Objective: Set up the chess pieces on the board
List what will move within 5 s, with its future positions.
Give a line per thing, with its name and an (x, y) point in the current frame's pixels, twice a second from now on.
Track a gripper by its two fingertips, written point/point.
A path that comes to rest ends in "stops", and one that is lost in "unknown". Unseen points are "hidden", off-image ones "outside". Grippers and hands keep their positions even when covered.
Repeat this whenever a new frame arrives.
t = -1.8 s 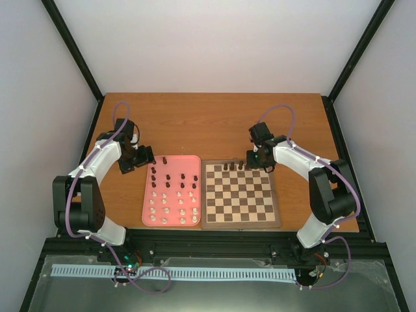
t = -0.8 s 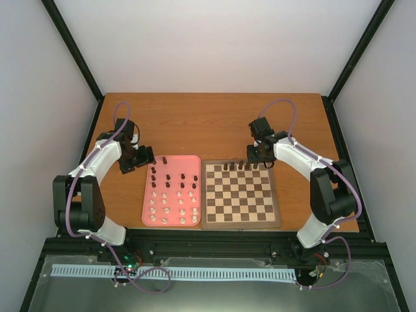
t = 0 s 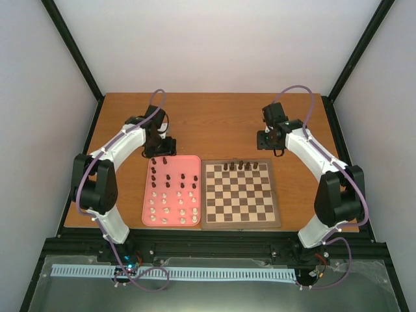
black knight: (164, 161) (164, 161) (164, 161) (164, 161) (164, 161) (164, 158) (201, 151) (215, 164) (218, 166) stops
robot's left gripper: (160, 155)/(175, 154) (160, 162)/(173, 161) (163, 159)/(174, 158) (164, 160)/(171, 159) (166, 162)/(168, 162) (168, 161)/(169, 161) (202, 152)/(204, 153) (215, 166)/(216, 167) (217, 168)/(219, 168) stops

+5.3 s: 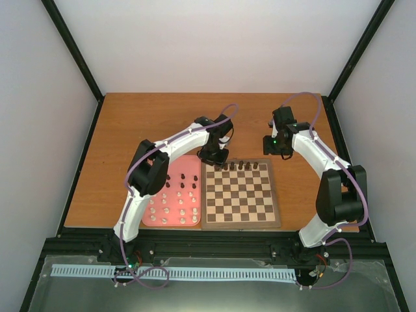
robot's left gripper: (214, 166)/(222, 168) (209, 161)/(218, 163) (212, 150)/(220, 151) (205, 159)/(208, 160) (209, 162)/(211, 163) (211, 166)/(213, 166) (211, 168)/(213, 168) (211, 168)/(214, 168) (199, 155)/(205, 157) (152, 149)/(160, 148) (150, 161)/(158, 160)

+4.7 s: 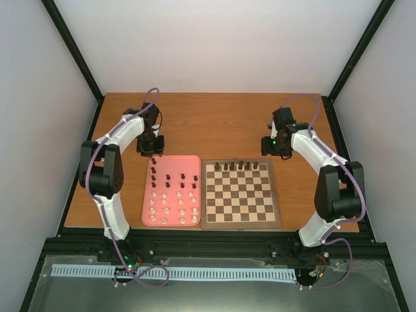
black rook: (154, 161) (154, 161) (154, 161) (154, 161) (186, 154) (203, 164) (208, 165) (209, 167) stops
robot's left gripper: (152, 156)/(160, 156) (150, 162)/(157, 162) (152, 162)/(156, 162) (153, 162)/(154, 162) (183, 153)/(184, 153) (205, 167)/(206, 168) (209, 166)/(210, 167) (210, 169)/(211, 170) (208, 169)/(213, 170) (206, 164)/(213, 165) (162, 155)/(171, 155)

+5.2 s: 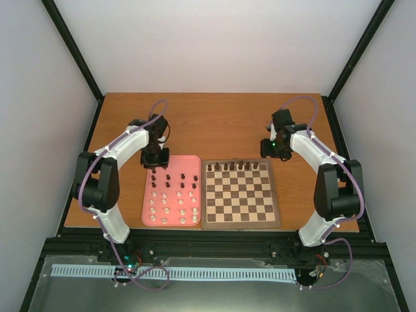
black rook: (153, 170) (153, 170) (153, 170) (154, 168) (174, 162) (208, 156) (238, 160) (245, 180) (242, 189) stops
robot's left gripper: (155, 168)/(164, 168) (148, 165)/(157, 164) (150, 169)/(156, 169) (153, 168)/(155, 168) (161, 150)/(163, 150) (216, 146)/(217, 147) (240, 158)/(241, 159) (246, 186)/(247, 187) (241, 190)/(243, 192) (240, 187)/(246, 193) (230, 150)/(244, 162)
robot's right gripper: (261, 154)/(275, 155) (261, 154)/(275, 155) (261, 154)/(275, 155) (262, 154)/(275, 155) (262, 153)/(275, 154) (268, 147)/(281, 149) (280, 150)/(294, 152) (280, 152)/(293, 155) stops

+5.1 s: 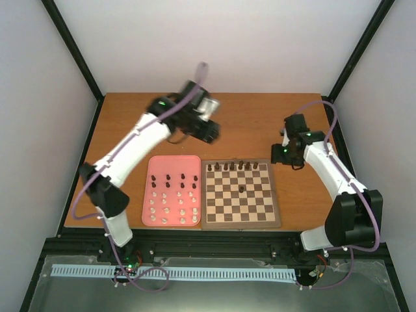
black rook: (241, 189) (241, 189) (241, 189) (241, 189) (243, 188) (252, 178) (263, 165) stops
robot's left gripper: (203, 131)/(219, 138) (139, 141)/(155, 137) (141, 142)/(157, 137) stops
robot's right gripper: (272, 159)/(288, 161) (242, 181)/(256, 177) (233, 191)/(245, 187) (236, 190)/(244, 187) (239, 191)/(243, 190) (250, 176)/(252, 175) (266, 167)/(267, 167) (263, 165)/(265, 165) (262, 166)/(265, 166) (261, 166)/(266, 166) (260, 160)/(269, 160)

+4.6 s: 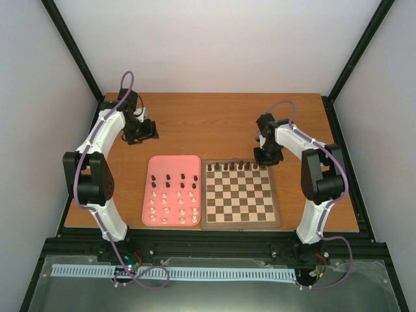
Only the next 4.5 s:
robot's left gripper: (143, 142)/(158, 138) (143, 142)/(160, 137) (143, 152)/(160, 147) (140, 156)/(160, 150) (137, 162)/(156, 156) stops
robot's right gripper: (261, 166)/(267, 166) (261, 156)/(270, 156) (254, 133)/(264, 132) (195, 157)/(203, 152) (187, 178)/(194, 173) (191, 180)/(198, 175) (193, 179)/(199, 175) (195, 179)/(196, 178) (193, 164)/(194, 163) (254, 163)/(256, 163)

